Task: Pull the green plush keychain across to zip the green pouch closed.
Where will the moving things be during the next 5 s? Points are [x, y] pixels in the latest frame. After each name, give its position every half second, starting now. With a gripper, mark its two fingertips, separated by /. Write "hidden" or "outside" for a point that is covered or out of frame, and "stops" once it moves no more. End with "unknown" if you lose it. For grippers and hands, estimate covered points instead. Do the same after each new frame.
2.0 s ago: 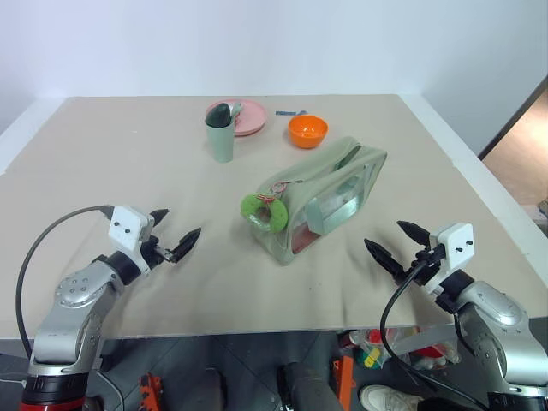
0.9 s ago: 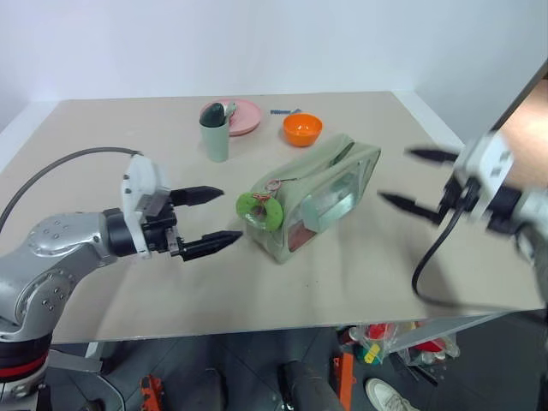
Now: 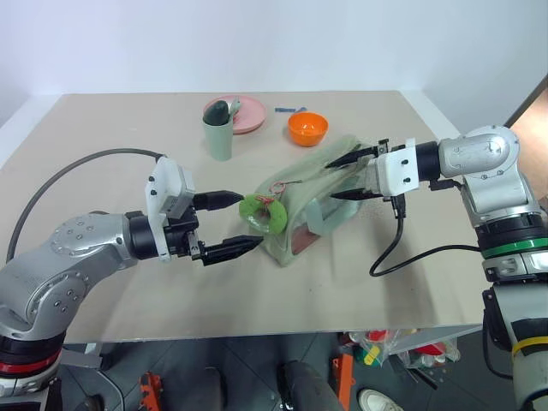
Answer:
green zippered pouch: [315, 199] [314, 197] [315, 185] [309, 184] [311, 184] [310, 183] [308, 183] [271, 185] [265, 202] stops
green plush keychain: [263, 213] [259, 211] [247, 172] [235, 164] [238, 164] [234, 164] [233, 165] [204, 156] [184, 182] [189, 184] [188, 183]
left gripper: [244, 198]/[264, 239] [246, 196]/[267, 237] [234, 190]/[255, 230] [230, 191]/[252, 230] [236, 195]/[257, 235] [240, 193]/[259, 235] [240, 193]/[259, 235] [239, 193]/[259, 234] [223, 180]/[247, 214] [122, 173]/[157, 184] [165, 182]/[189, 190]
right gripper: [325, 167]/[330, 196] [330, 179]/[330, 188] [318, 162]/[315, 171] [303, 169]/[300, 176] [337, 122]/[319, 166] [378, 146]/[354, 177] [368, 161]/[360, 174] [334, 174]/[327, 182] [332, 182]/[326, 191] [335, 189]/[328, 198] [335, 193]/[328, 201]

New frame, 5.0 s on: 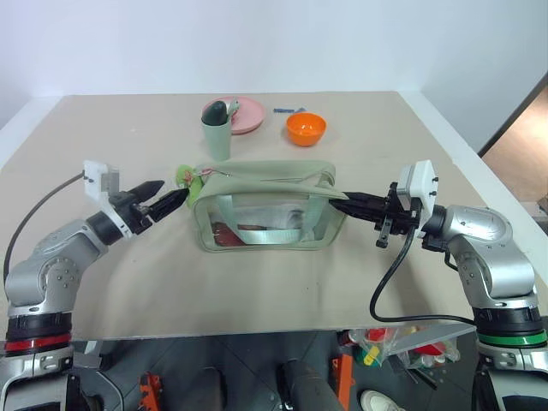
green zippered pouch: [268, 205] [268, 205] [269, 204] [269, 204] [269, 204] [273, 201] [277, 199] [289, 203] [295, 199] stops
green plush keychain: [188, 183] [189, 181] [215, 128] [275, 171] [283, 184] [278, 185] [273, 186] [283, 195] [291, 186] [293, 186] [289, 182]
left gripper: [165, 182]/[189, 190] [184, 176]/[188, 182] [206, 116]/[211, 122] [271, 152]/[276, 161] [246, 145]/[259, 183] [233, 159]/[243, 184] [221, 174]/[227, 185] [224, 186]/[229, 189] [233, 179]/[237, 182] [235, 177]/[239, 181] [237, 179]/[242, 182]
right gripper: [335, 193]/[328, 201] [336, 193]/[330, 202] [336, 190]/[330, 199] [336, 191]/[330, 199] [335, 190]/[329, 199] [339, 182]/[329, 195] [343, 173]/[329, 191] [345, 119]/[325, 159] [313, 182]/[290, 216] [322, 184]/[298, 212] [317, 175]/[298, 195]

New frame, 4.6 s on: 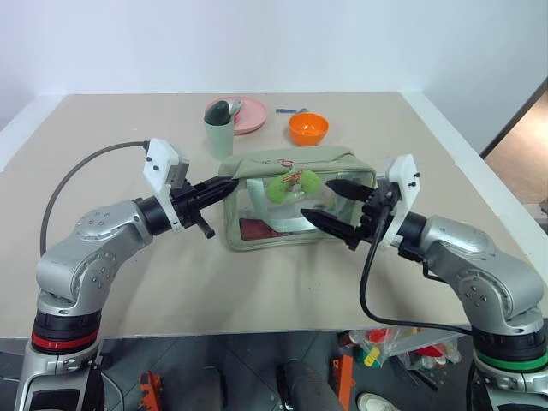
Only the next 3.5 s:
green plush keychain: [293, 186] [288, 181] [283, 176] [347, 142] [395, 151] [374, 210] [366, 211] [365, 205]
left gripper: [235, 177]/[239, 181] [238, 179]/[242, 183] [241, 182]/[246, 185] [241, 176]/[244, 179] [236, 168]/[239, 171] [233, 166]/[239, 171] [222, 162]/[239, 176] [208, 158]/[235, 182]
right gripper: [325, 182]/[301, 211] [315, 173]/[298, 191] [305, 164]/[295, 170] [367, 125]/[359, 134] [411, 137]/[404, 144] [380, 203]/[375, 208] [387, 191]/[371, 204] [410, 167]/[380, 191]

